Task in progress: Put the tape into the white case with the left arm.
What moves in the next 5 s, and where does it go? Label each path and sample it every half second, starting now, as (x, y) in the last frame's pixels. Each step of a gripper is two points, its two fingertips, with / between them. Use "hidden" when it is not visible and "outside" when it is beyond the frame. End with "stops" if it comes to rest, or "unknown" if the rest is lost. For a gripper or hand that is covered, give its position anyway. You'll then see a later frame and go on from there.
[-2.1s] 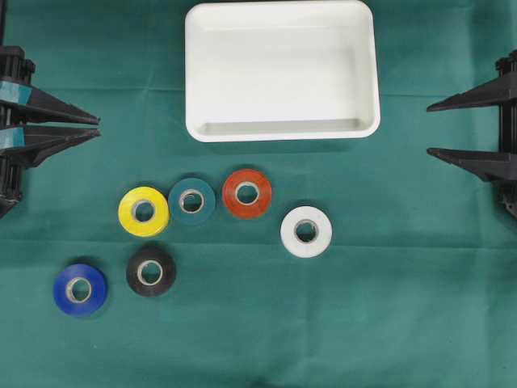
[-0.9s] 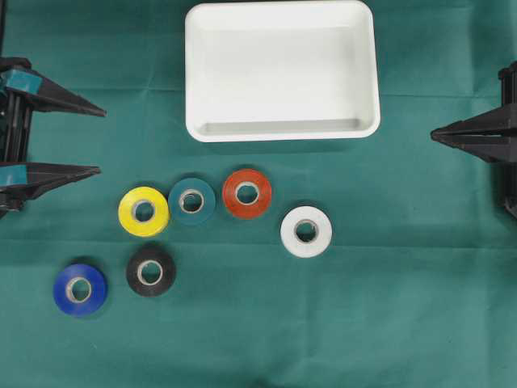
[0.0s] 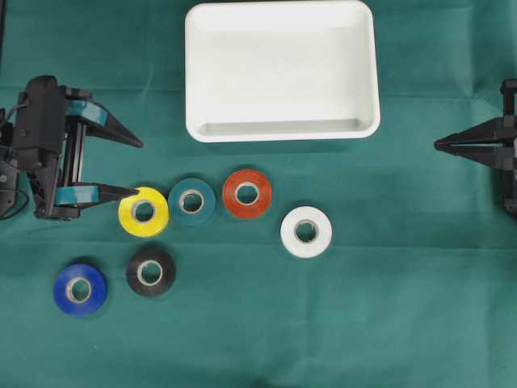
red tape roll: (246, 193) (246, 193) (246, 193) (246, 193) (246, 193) (246, 193) (246, 193) (246, 193) (246, 193) (240, 192) (235, 170)
robot's left gripper: (140, 138)/(135, 199) (135, 139)/(130, 198) (136, 140)/(132, 199) (158, 144)/(154, 202) (204, 163)/(199, 221) (237, 181)/(231, 236) (246, 187)/(241, 240) (248, 187)/(243, 238) (247, 192)/(243, 229) (245, 202)/(243, 215) (236, 200)/(235, 214)

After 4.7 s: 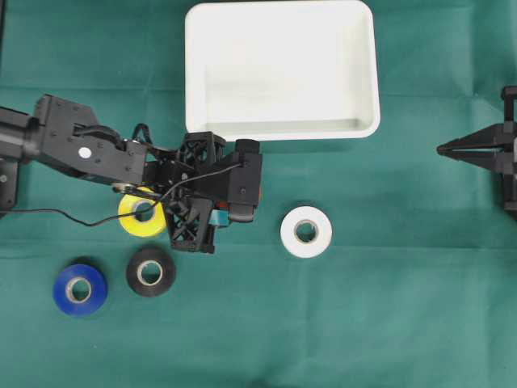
red tape roll: (237, 192) (234, 155) (232, 118) (230, 101) stops
robot's left gripper: (239, 201)/(237, 215) (238, 187)/(237, 201) (237, 127)/(237, 141) (234, 104)/(234, 117) (231, 98)/(233, 126) (228, 88)/(232, 139) (223, 111)/(222, 165) (190, 140)/(184, 195) (142, 141)/(135, 197) (125, 146)/(116, 202) (128, 147)/(118, 204)

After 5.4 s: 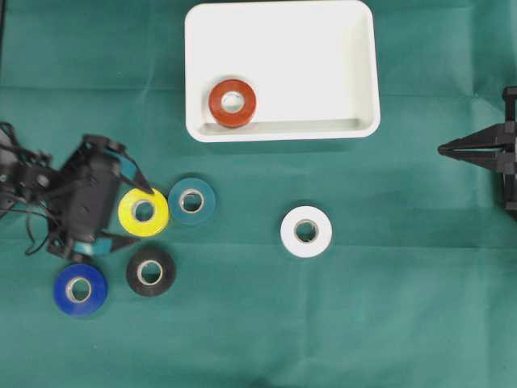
black tape roll: (151, 272) (151, 272) (151, 272) (151, 272) (153, 270) (153, 274) (179, 206) (197, 102) (218, 64) (224, 56) (226, 56)
robot's left gripper: (152, 189)/(134, 244) (174, 227)/(151, 279) (175, 230)/(152, 279) (175, 233)/(155, 277) (167, 254)/(162, 265) (166, 255)/(160, 267) (186, 184)/(184, 197) (199, 75)/(200, 88) (220, 34)/(221, 46) (223, 28)/(226, 44) (211, 13)/(220, 64)

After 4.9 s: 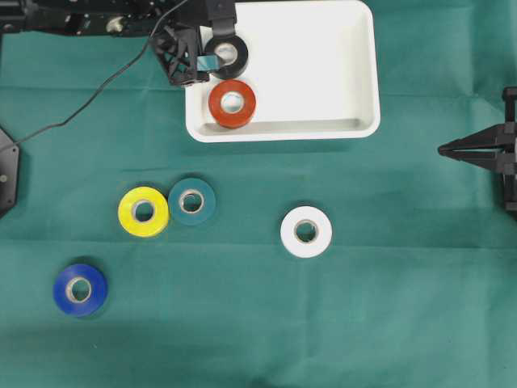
robot's left gripper: (216, 12)/(224, 63) (194, 46)/(198, 100) (158, 101)/(158, 157) (126, 118)/(124, 175) (121, 121)/(119, 177) (123, 130)/(118, 185) (143, 148)/(136, 201) (175, 153)/(168, 205) (195, 157)/(188, 208) (200, 159)/(193, 208) (201, 173)/(198, 188)

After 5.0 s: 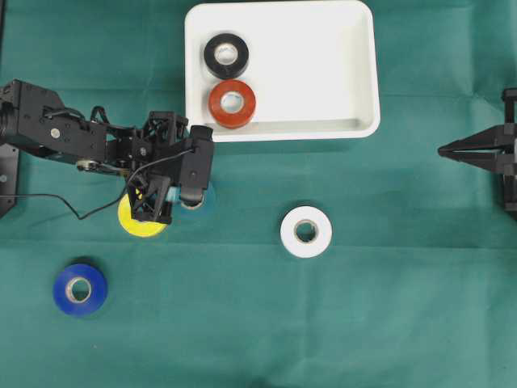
teal tape roll: (192, 198) (194, 201) (217, 161) (239, 121) (257, 73) (262, 48) (271, 49) stops
robot's left gripper: (201, 172)/(198, 189) (201, 178)/(199, 190) (205, 178)/(203, 191) (239, 106)/(239, 119) (262, 43)/(262, 55) (265, 17)/(265, 30) (260, 9)/(263, 56) (221, 32)/(223, 81) (179, 64)/(179, 115) (146, 84)/(146, 134) (138, 95)/(137, 146)

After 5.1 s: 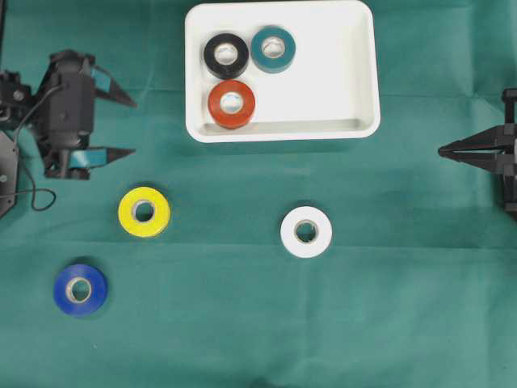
white tape roll: (306, 232) (306, 232) (306, 232) (306, 232) (306, 232) (306, 232) (306, 232) (306, 232) (303, 231) (299, 230) (296, 229)
robot's left gripper: (135, 101)/(133, 152) (108, 138)/(100, 189) (105, 141)/(96, 192) (125, 152)/(116, 201) (182, 179)/(168, 227) (237, 206)/(221, 253) (288, 232)/(271, 278) (314, 236)/(298, 281) (309, 226)/(296, 269) (305, 241)/(300, 255) (297, 242)/(292, 256)

